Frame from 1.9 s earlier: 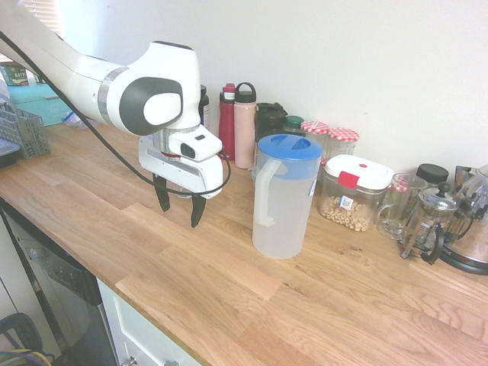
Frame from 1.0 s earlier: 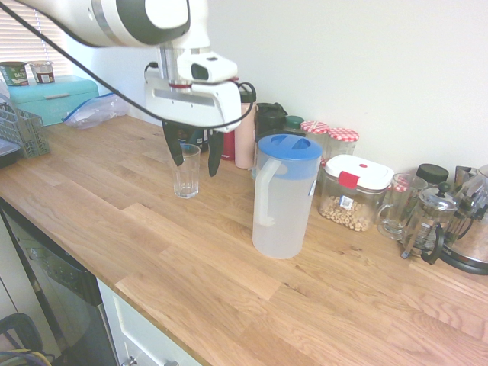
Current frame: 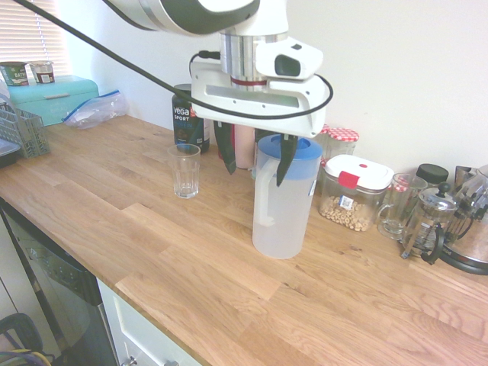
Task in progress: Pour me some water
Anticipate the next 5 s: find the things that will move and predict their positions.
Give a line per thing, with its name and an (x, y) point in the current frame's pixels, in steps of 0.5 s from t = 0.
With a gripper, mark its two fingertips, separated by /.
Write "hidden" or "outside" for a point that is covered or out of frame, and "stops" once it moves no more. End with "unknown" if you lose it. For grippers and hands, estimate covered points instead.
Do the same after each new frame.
translucent pitcher with blue lid: (284, 196) (284, 196) (284, 196) (281, 194) (265, 183) (239, 165) (213, 147) (206, 149) (202, 154) (200, 157) (203, 159)
gripper: (280, 181)/(237, 170) (289, 195)/(251, 184) (283, 197)/(257, 189) (270, 194)/(262, 191) (267, 186)/(263, 185) (253, 142)/(248, 142) (213, 133)/(209, 134) (221, 125)/(217, 125) (207, 127)/(203, 128) (200, 125)/(196, 125) (202, 121)/(199, 122)

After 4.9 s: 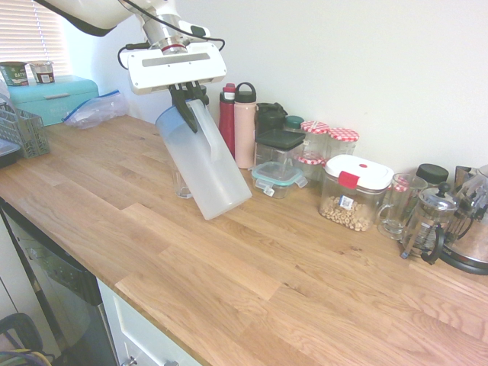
translucent pitcher with blue lid: (203, 159) (208, 161) (212, 161) (211, 154) (211, 147) (215, 145) (231, 162) (280, 182) (284, 199) (283, 208) (286, 216)
gripper: (202, 122)/(199, 123) (206, 124)/(202, 125) (208, 125)/(205, 126) (209, 119)/(206, 121) (203, 94)/(199, 95) (213, 132)/(208, 132) (222, 151)/(218, 150) (257, 167)/(253, 165) (259, 187)/(255, 185) (257, 196)/(254, 194) (259, 203)/(256, 200)

